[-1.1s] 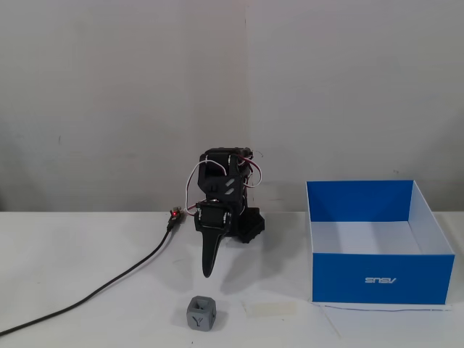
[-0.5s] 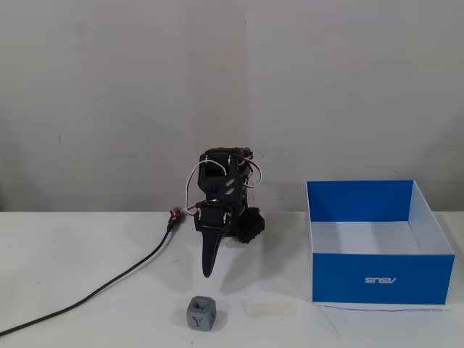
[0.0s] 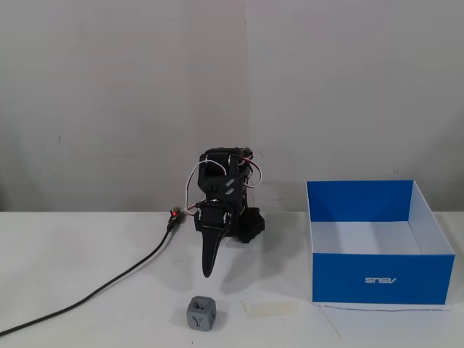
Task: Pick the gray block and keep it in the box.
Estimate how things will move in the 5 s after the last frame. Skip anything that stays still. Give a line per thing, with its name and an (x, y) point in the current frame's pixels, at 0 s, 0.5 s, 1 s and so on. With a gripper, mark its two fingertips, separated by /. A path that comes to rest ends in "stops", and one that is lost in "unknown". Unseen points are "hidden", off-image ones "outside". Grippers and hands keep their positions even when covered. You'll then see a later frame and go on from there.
gripper: (211, 278)/(211, 278) (211, 278)/(211, 278) (213, 278)/(213, 278) (212, 268)/(212, 268) (211, 265)/(211, 265) (215, 272)/(211, 274) (218, 288)/(205, 300) (218, 302)/(204, 316) (210, 306)/(195, 320) (211, 313)/(201, 324) (212, 311)/(203, 320)

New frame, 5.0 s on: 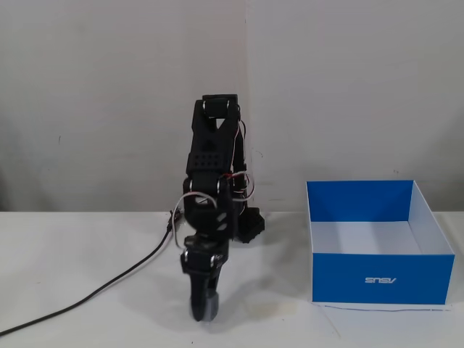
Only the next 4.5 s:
gray block: (204, 304) (246, 260) (299, 258) (351, 257) (369, 257) (362, 258) (356, 259) stops
gripper: (212, 311)/(203, 320) (250, 272)/(247, 276) (329, 209)/(339, 207) (352, 206)/(366, 202) (342, 210)/(354, 207) (274, 225)/(274, 225) (193, 257)/(193, 257) (197, 269)/(197, 269) (198, 278)/(198, 278) (198, 278)/(198, 278)

